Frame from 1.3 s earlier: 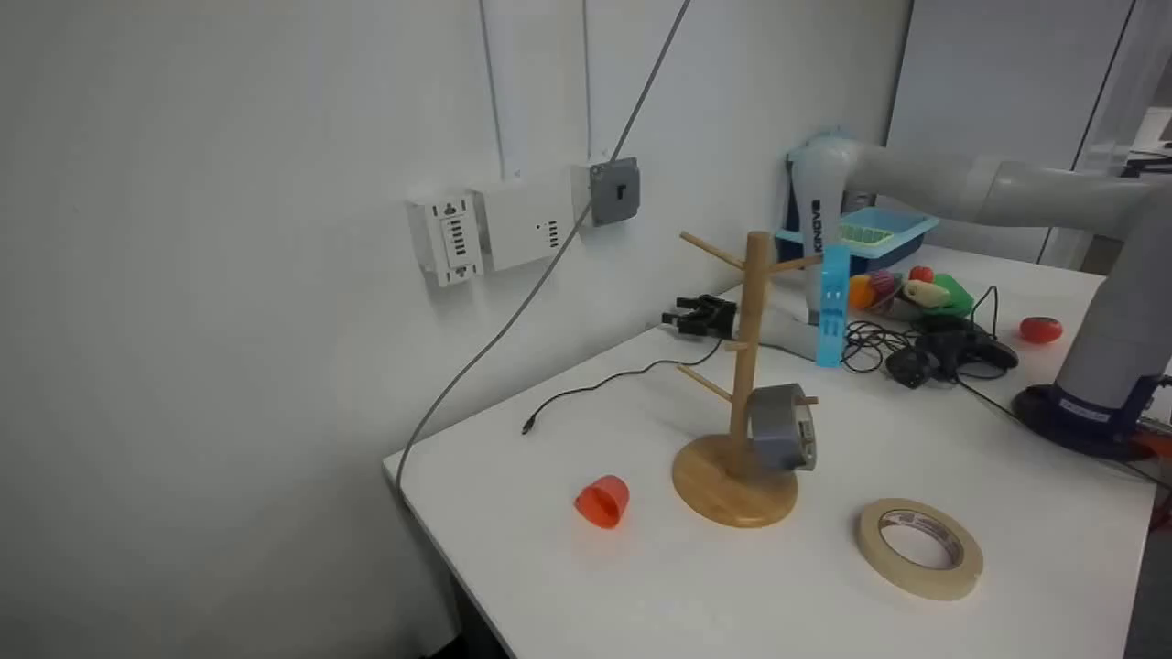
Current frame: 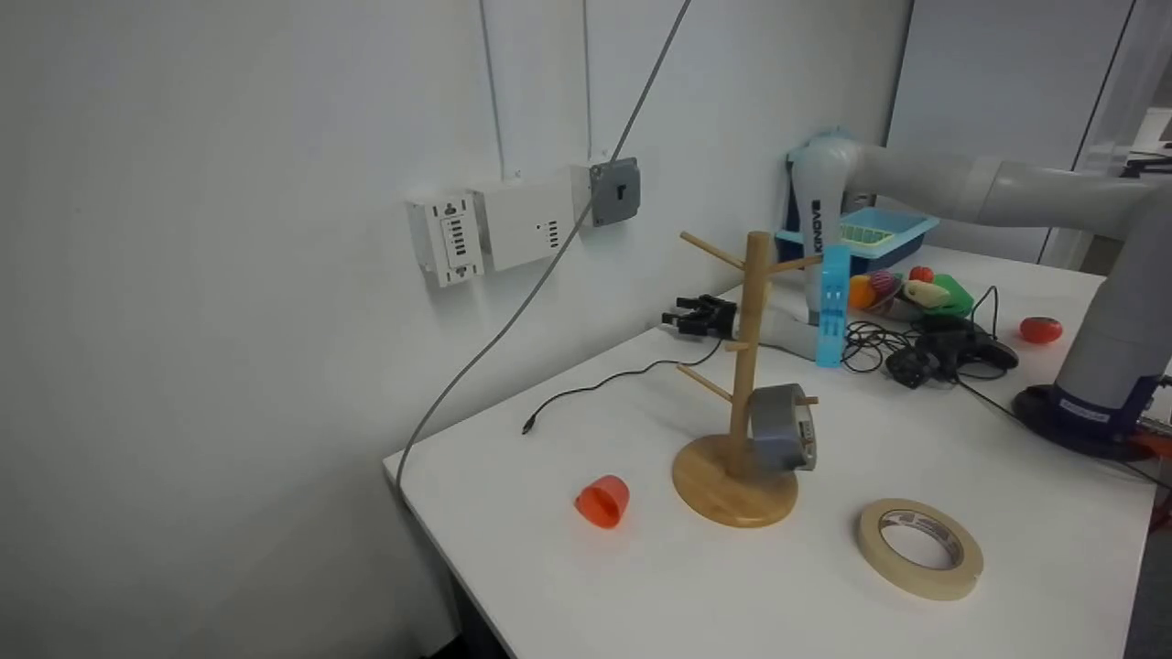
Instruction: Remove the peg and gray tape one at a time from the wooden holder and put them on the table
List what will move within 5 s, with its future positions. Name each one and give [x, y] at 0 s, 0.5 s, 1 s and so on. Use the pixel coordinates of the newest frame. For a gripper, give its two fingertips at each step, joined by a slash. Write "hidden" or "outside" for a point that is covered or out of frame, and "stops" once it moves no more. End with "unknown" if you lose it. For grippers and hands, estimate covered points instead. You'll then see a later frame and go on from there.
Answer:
gripper: outside outside outside outside outside [1149, 244]/[1146, 278] [1047, 268]/[1032, 304] [973, 273]/[949, 303] [920, 271]/[893, 300] [887, 265]/[859, 294] [852, 247]/[824, 275]

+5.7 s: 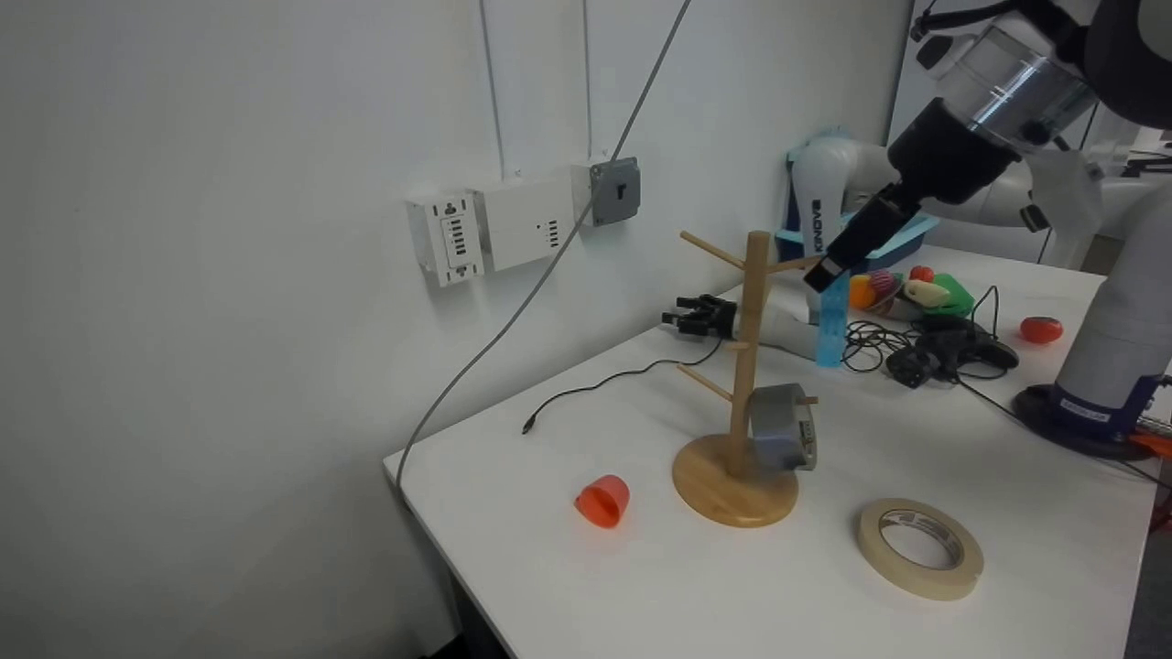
blue clothes peg: [833, 306] [833, 306] [833, 306] [832, 305] [832, 304] [843, 295] [878, 280] [935, 283] [971, 308] [983, 341] [971, 363]
gripper: [842, 257]/[814, 285] [845, 260]/[817, 288] [845, 269]/[817, 297] [839, 282]/[816, 305] [833, 287]/[816, 305] [843, 278]/[827, 295] [877, 264]/[863, 280] [923, 261]/[912, 276] [994, 291]/[983, 309] [1001, 326]/[985, 344] [961, 346]/[939, 360]

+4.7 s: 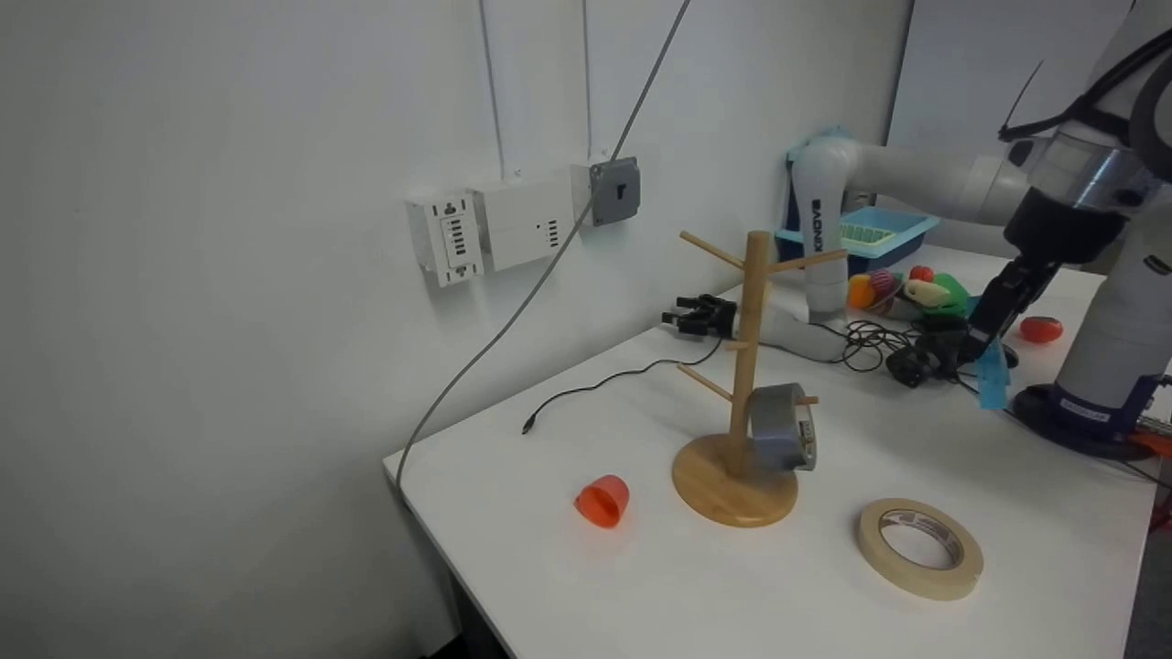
blue clothes peg: [987, 351] [963, 369] [941, 386] [936, 413] [930, 443] stops
gripper: [989, 336]/[971, 352] [951, 352]/[927, 367] [945, 372]/[919, 386] [951, 381]/[923, 395] [972, 374]/[924, 395] [961, 353]/[913, 374] [941, 329]/[895, 352] [942, 337]/[897, 362] [944, 346]/[901, 374] [945, 348]/[902, 376] [938, 370]/[892, 398]

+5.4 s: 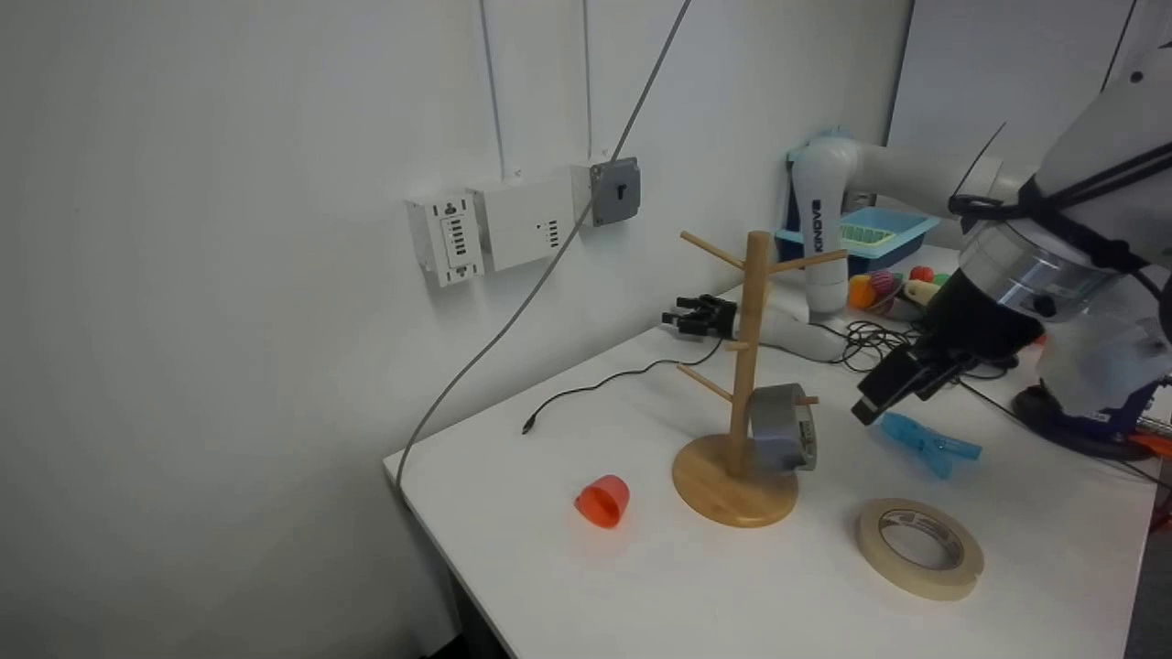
gray tape roll: [782, 427] [782, 427] [782, 427] [782, 427] [782, 427] [781, 424] [781, 422] [784, 419] [798, 418] [828, 419] [866, 390]
gripper: [915, 393]/[862, 417] [888, 412]/[828, 429] [851, 430]/[788, 445] [818, 433]/[756, 449] [799, 433]/[740, 448] [774, 441]/[748, 448] [763, 436]/[751, 439] [762, 427]/[750, 430] [774, 426]/[762, 428] [807, 433]/[795, 435] [847, 398]/[835, 400]

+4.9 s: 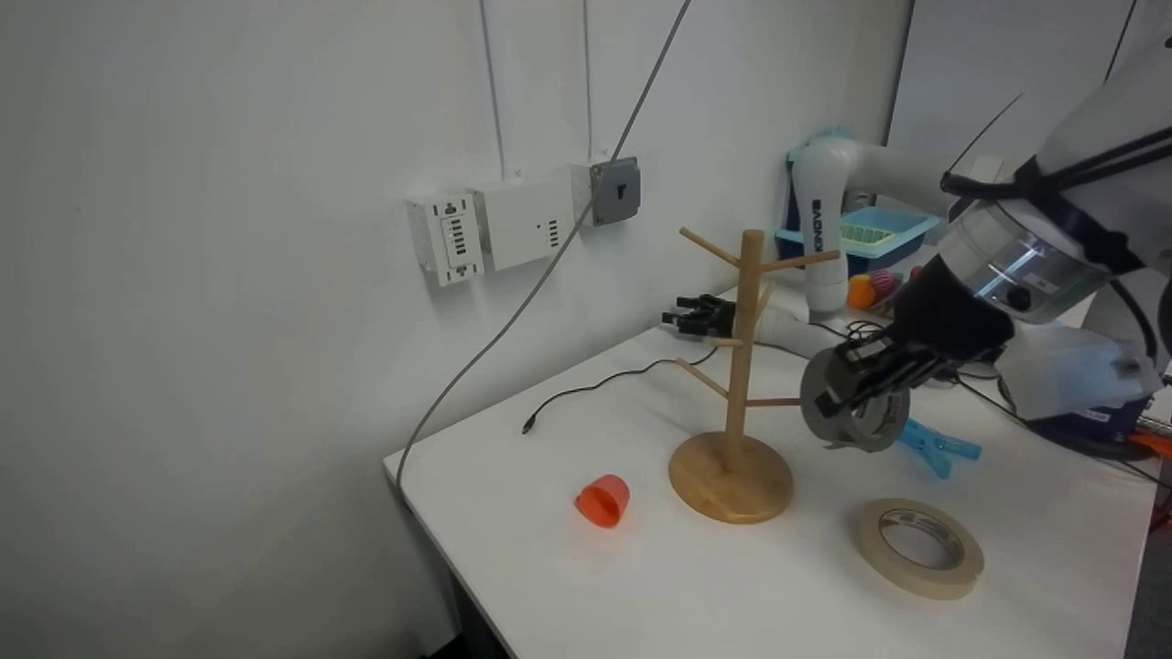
gray tape roll: [855, 399] [896, 366] [930, 353] [916, 369] [900, 394] [896, 410] [877, 424] [848, 436] [835, 441] stops
gripper: [835, 408]/[823, 410] [876, 373]/[864, 374] [908, 362]/[895, 362] [895, 377]/[882, 376] [876, 398]/[863, 397] [878, 412]/[864, 410] [860, 429]/[847, 425] [853, 438]/[832, 431] [871, 427]/[815, 411] [892, 385]/[829, 376] [928, 348]/[860, 344]

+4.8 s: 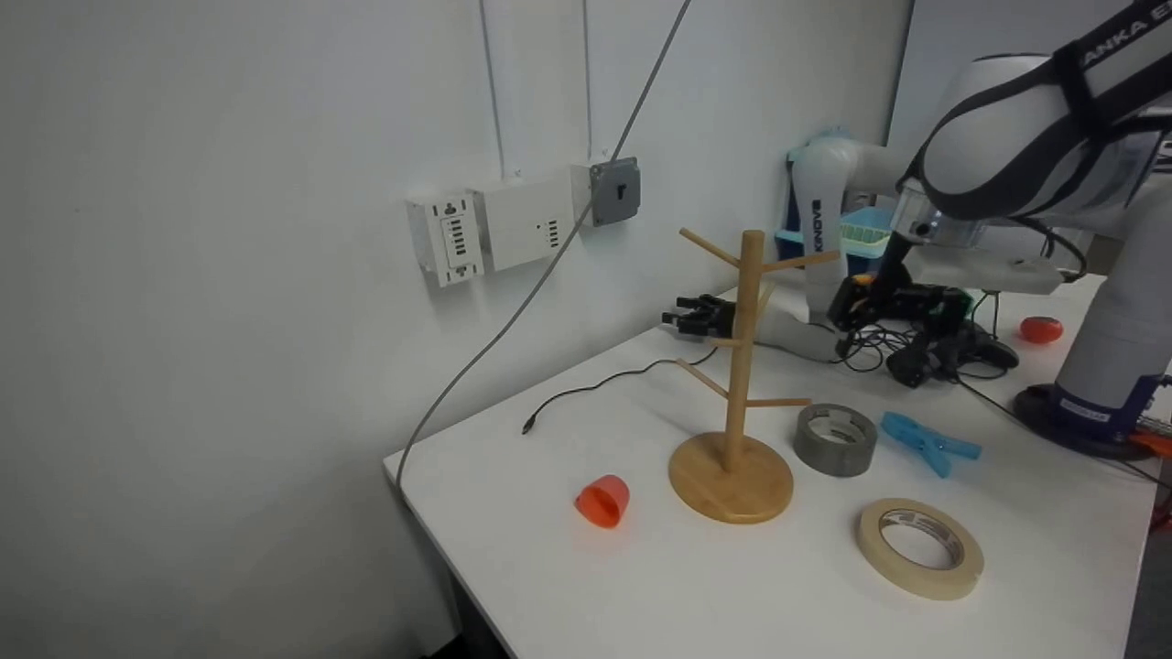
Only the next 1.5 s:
gripper: [911, 362]/[846, 356] [957, 335]/[887, 332] [978, 294]/[911, 295] [993, 292]/[928, 294]

